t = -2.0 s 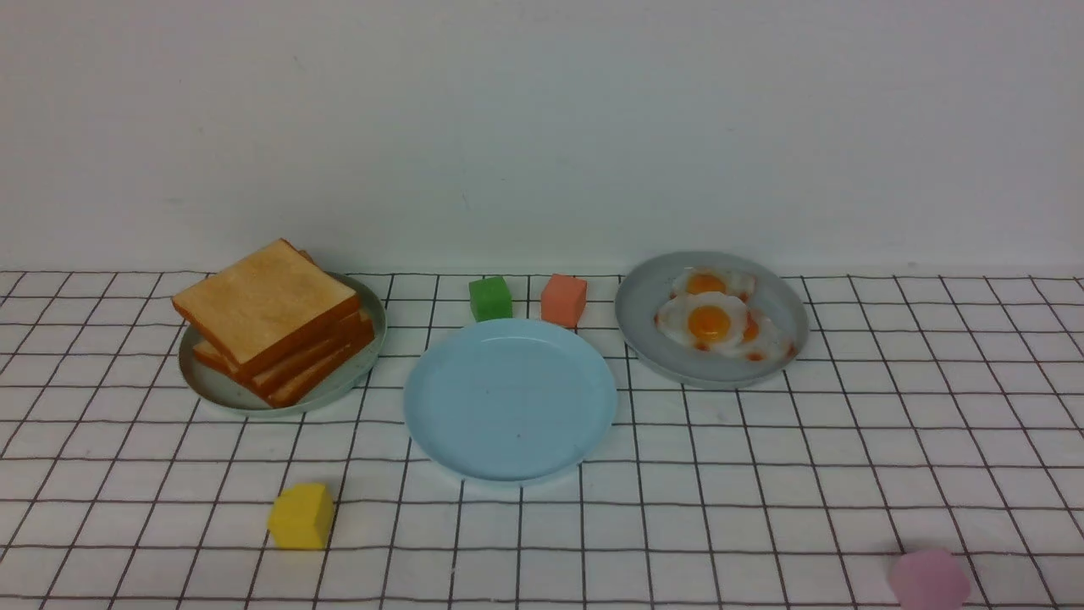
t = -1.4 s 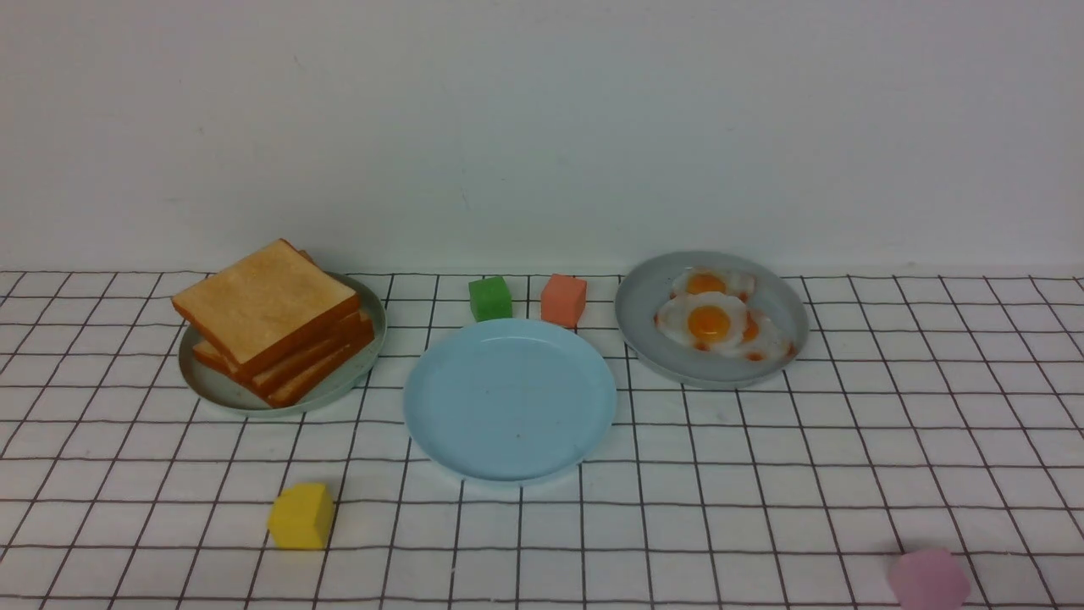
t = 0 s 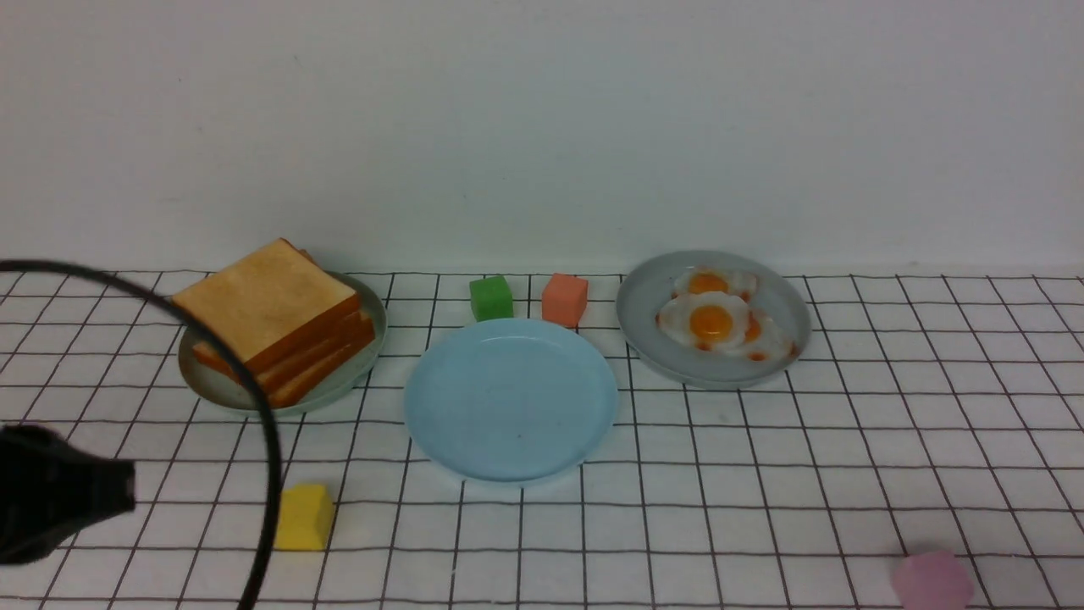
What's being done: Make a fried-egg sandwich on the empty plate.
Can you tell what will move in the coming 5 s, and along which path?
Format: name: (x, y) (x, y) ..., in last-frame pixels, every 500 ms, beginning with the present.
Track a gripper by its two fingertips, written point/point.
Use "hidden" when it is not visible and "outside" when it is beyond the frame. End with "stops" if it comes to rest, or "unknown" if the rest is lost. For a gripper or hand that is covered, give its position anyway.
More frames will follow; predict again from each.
toast slice: (266, 305) (266, 305) (266, 305) (264, 307) (256, 302) (247, 297) (459, 312) (491, 391) stops
robot's left gripper: (113, 493)/(113, 493) (239, 426)/(239, 426) (255, 316)/(258, 317) (249, 315)/(306, 345) (261, 338)/(289, 354) (265, 314)/(270, 316) (461, 334)/(465, 338) (502, 409)/(517, 423) (520, 360)/(551, 380) (246, 369)/(246, 369) (53, 556)/(53, 556)
robot's right gripper: outside outside (1048, 496)/(1050, 494) (1051, 511)/(1054, 508) (1054, 506)/(1058, 502) (1053, 507)/(1059, 501) (1053, 508)/(1060, 501) (1073, 512)/(1081, 505) (1022, 448)/(1031, 442) (807, 353)/(816, 350) (755, 293)/(788, 294)

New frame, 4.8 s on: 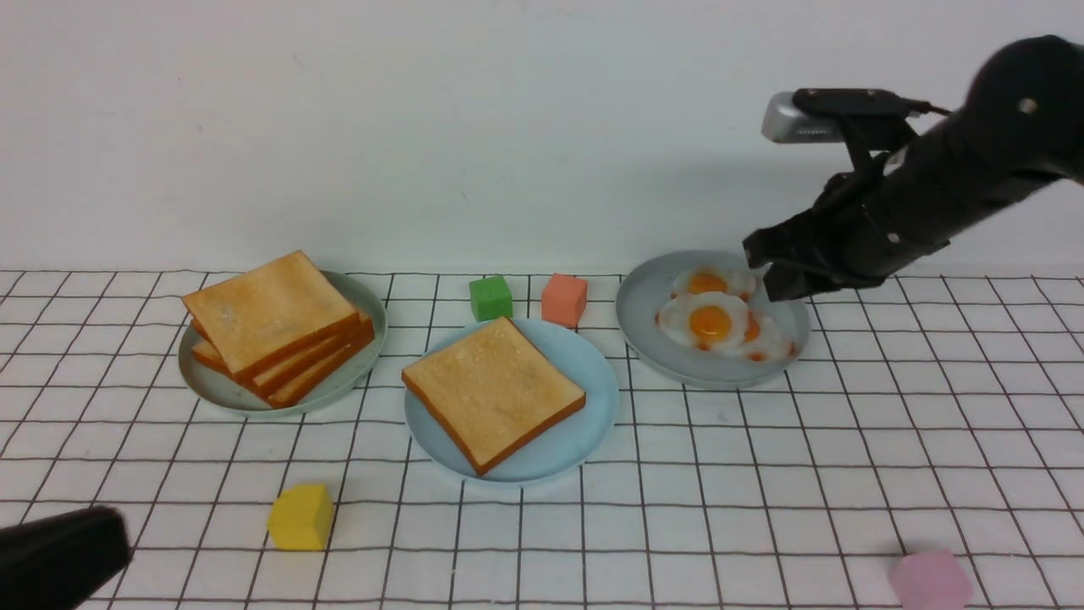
fried egg: (705, 320) (705, 320) (704, 319) (703, 319) (700, 319) (695, 321) (699, 316) (666, 294) (565, 307) (471, 380) (473, 388)
robot's left gripper: (116, 534)/(116, 534) (49, 559)/(49, 559) (54, 572)/(54, 572) (54, 572)/(54, 572) (54, 573)/(54, 573) (54, 572)/(54, 573) (53, 572)/(54, 573) (43, 562)/(45, 563) (36, 558)/(38, 560) (38, 568)/(41, 570) (52, 597)/(57, 601)
robot's right gripper: (769, 288)/(784, 286) (720, 293)/(761, 294) (712, 304)/(753, 305) (710, 295)/(750, 297) (708, 297)/(744, 299) (721, 294)/(734, 295) (729, 296)/(737, 296) (712, 226)/(718, 226) (547, 269)/(552, 270) (499, 337)/(504, 339) (542, 329)/(578, 334)

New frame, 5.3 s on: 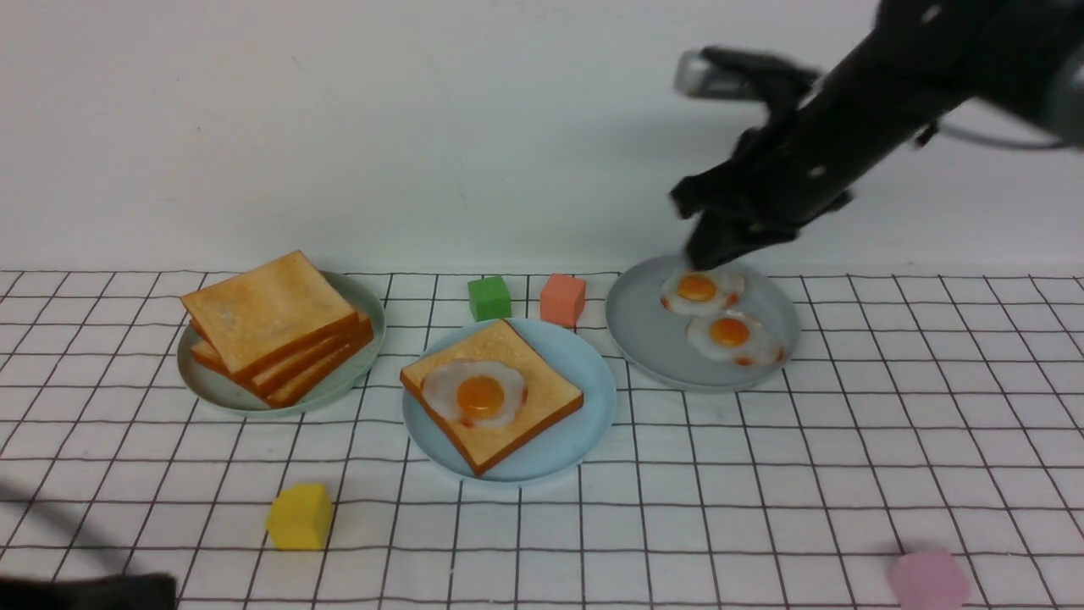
toast slice: (271, 315) (271, 315) (271, 315) (271, 315) (271, 315) (271, 314) (274, 309) (320, 261) (456, 315) (503, 362) (503, 366)
robot's left gripper: (157, 602)/(157, 602) (300, 400)/(300, 400) (248, 348)/(253, 350) (245, 328)/(281, 356) (238, 336)/(270, 363) (231, 331)/(262, 355) (247, 343)/(270, 363) (282, 319)/(284, 321) (491, 384)/(493, 385) (495, 405)/(498, 408) (485, 397)/(510, 423)
robot's right gripper: (699, 254)/(706, 254) (916, 345)/(919, 345) (968, 351)/(970, 349) (928, 367)/(931, 364) (928, 368)/(932, 364) (928, 363)/(932, 360) (928, 363)/(933, 359) (940, 366)/(946, 360) (1000, 377)/(1006, 370) (1006, 380)/(1013, 373) (1007, 381)/(1015, 372)

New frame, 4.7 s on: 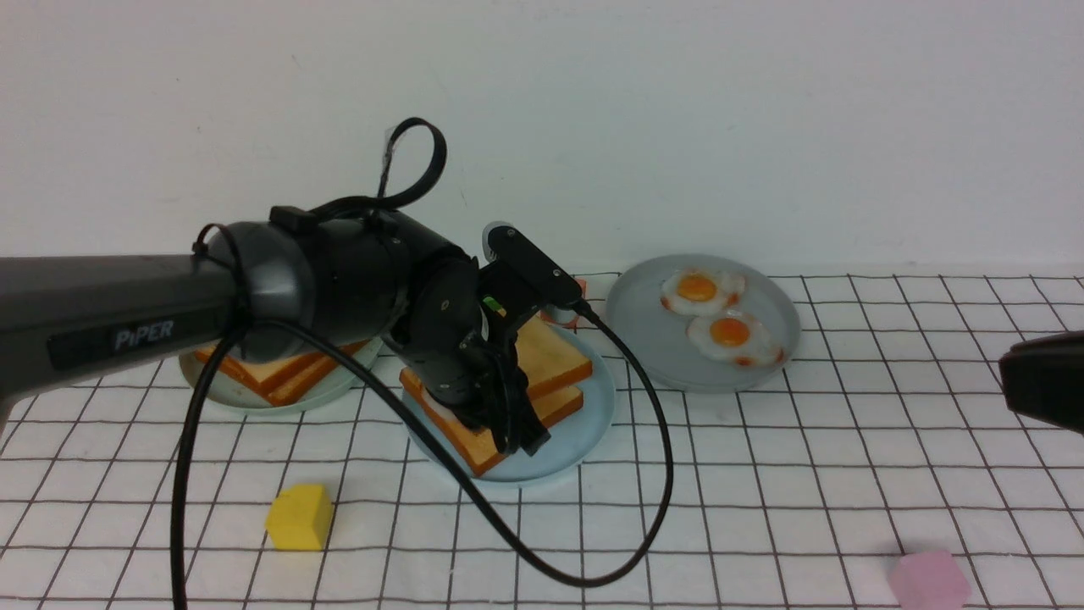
robot's left gripper: (490, 400)/(503, 414) (497, 379)/(523, 401) (377, 246)/(377, 246) (211, 518)/(211, 518) (232, 608)/(232, 608) outside outside outside (162, 554)/(164, 555) outside outside
robot's right gripper: (1006, 380)/(1014, 373) (1007, 381)/(1015, 372) (1032, 450)/(1041, 442) outside outside outside outside stops

